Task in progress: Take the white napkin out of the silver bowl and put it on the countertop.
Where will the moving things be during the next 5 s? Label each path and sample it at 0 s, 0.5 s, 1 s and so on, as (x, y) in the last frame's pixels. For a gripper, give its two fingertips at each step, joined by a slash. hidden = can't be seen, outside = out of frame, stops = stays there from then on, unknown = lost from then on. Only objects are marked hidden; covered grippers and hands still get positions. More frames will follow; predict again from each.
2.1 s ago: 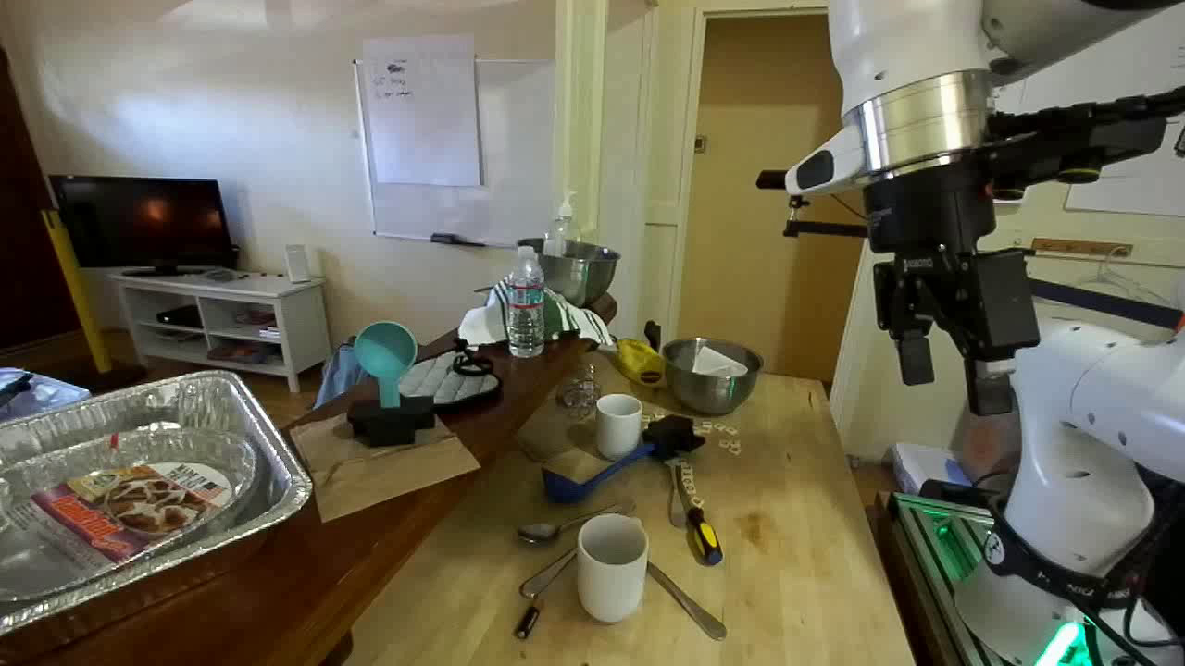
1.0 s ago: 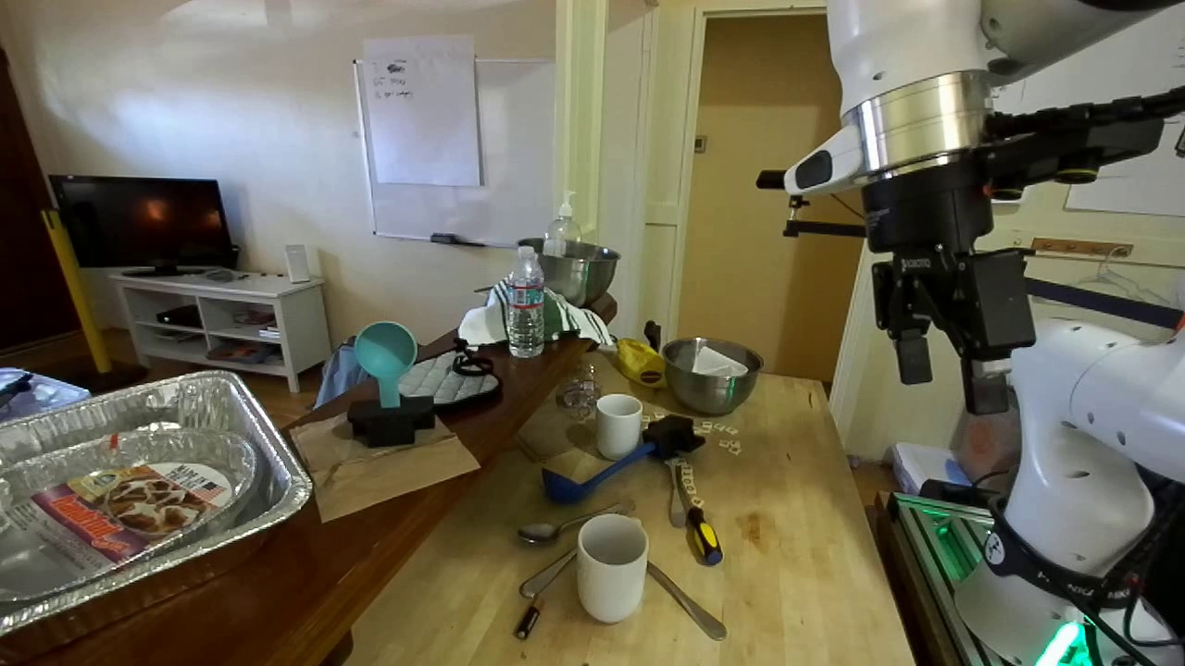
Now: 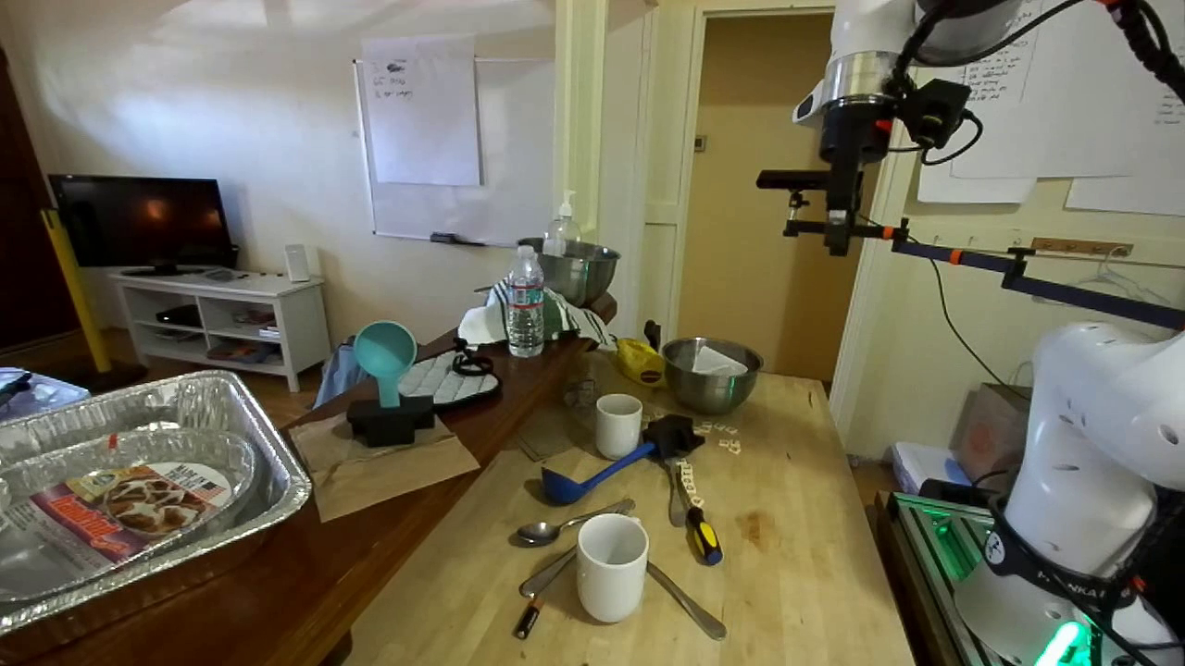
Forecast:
white napkin: (717, 364) (717, 364) (717, 364) (717, 364) (717, 364) (717, 364) (717, 365) (716, 370) (713, 372) (699, 343) (685, 315)
gripper: (836, 258)/(831, 250) (786, 249)/(768, 250) (779, 249)/(760, 251) (753, 278)/(730, 286) (760, 319)/(738, 329) (757, 322)/(735, 333) (740, 347)/(724, 362) (728, 366)/(718, 380) (726, 376)/(724, 381) (724, 353)/(724, 353) (705, 301)/(705, 301)

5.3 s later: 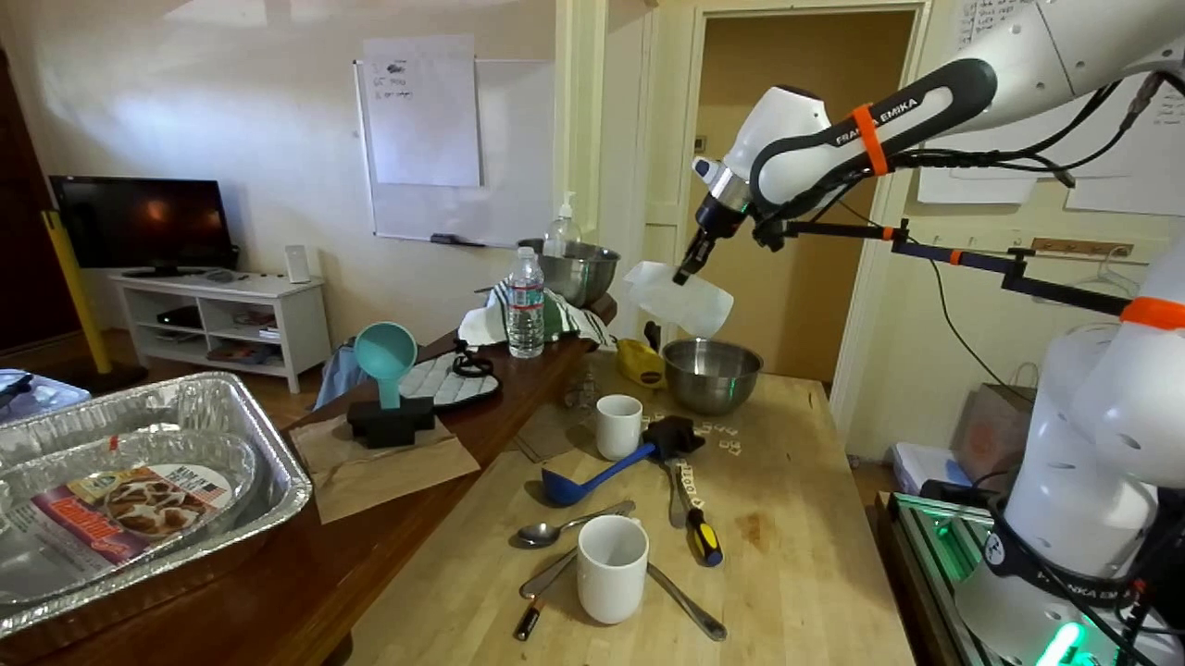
white napkin: (678, 300) (650, 300) (615, 304) (541, 319) (479, 298) (466, 285) (449, 283) (439, 300) (444, 308) (451, 319) (450, 342)
gripper: (678, 282)/(678, 282) (651, 272)/(651, 273) (618, 287)/(618, 287) (543, 291)/(543, 291) (481, 264)/(481, 265) (473, 258)/(473, 258) (464, 247)/(464, 248) (443, 271)/(443, 272) (451, 278)/(451, 279) (447, 286)/(448, 295) (453, 276)/(459, 316)

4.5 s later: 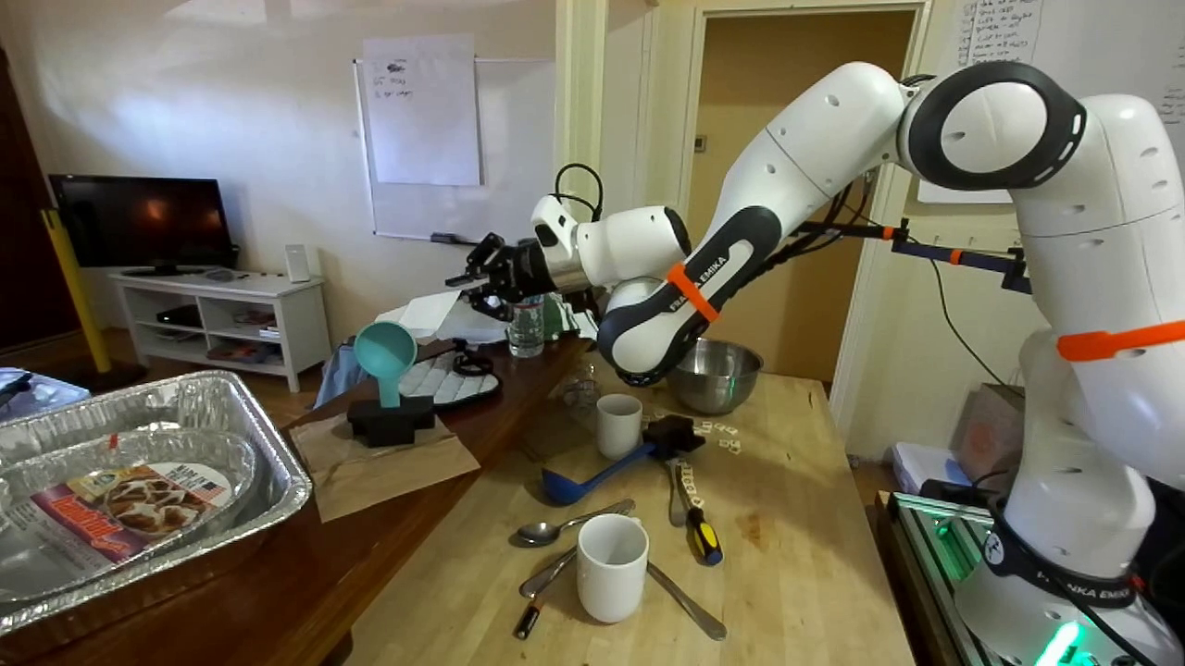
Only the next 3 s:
white napkin: (452, 320) (450, 344) (457, 364) (476, 368) stops
gripper: (447, 285)/(448, 297) (454, 276)/(461, 317) (475, 277)/(485, 323) (493, 283)/(505, 326) (530, 297)/(547, 331) (634, 319)/(648, 344) (692, 329)/(703, 352)

